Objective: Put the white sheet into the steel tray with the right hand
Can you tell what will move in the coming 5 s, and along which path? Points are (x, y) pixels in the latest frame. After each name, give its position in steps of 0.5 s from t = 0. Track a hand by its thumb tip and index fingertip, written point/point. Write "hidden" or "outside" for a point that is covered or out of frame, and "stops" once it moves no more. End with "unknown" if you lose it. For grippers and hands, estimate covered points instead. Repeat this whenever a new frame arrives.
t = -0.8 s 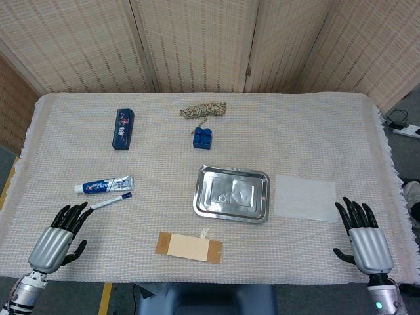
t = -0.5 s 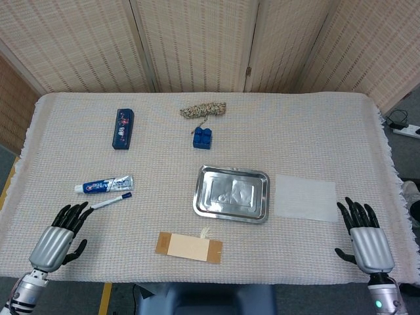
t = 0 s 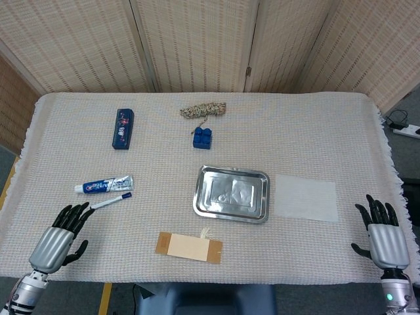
white sheet: (306, 198) (306, 198) (306, 198) (306, 198) (304, 196) (297, 182) (283, 167) (248, 173) (228, 191) (235, 195) (241, 195)
right robot hand: (352, 244)/(356, 205) (346, 228)/(347, 205) (329, 223)/(328, 205) (319, 221)/(317, 204) (313, 214)/(312, 207) (312, 190)/(312, 186) (304, 168)/(303, 165) (265, 181)/(263, 176) (242, 202)/(239, 196) (246, 206)/(243, 200) (250, 206)/(248, 200)

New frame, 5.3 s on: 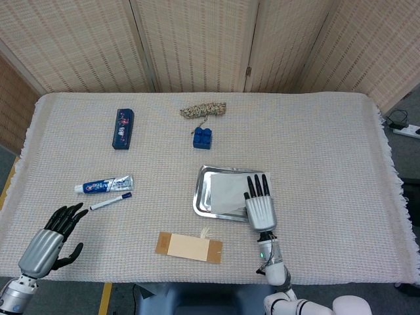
white sheet: (241, 192) (233, 194) stops
right robot hand: (248, 204)/(245, 198) (241, 207)/(233, 179) (239, 210)/(230, 187) (245, 212)/(233, 183) (242, 212)/(231, 184) (246, 214)/(233, 185) (240, 215)/(227, 184) (246, 228)/(231, 204) (228, 230)/(214, 207) (222, 230)/(209, 207) (223, 227)/(210, 203)

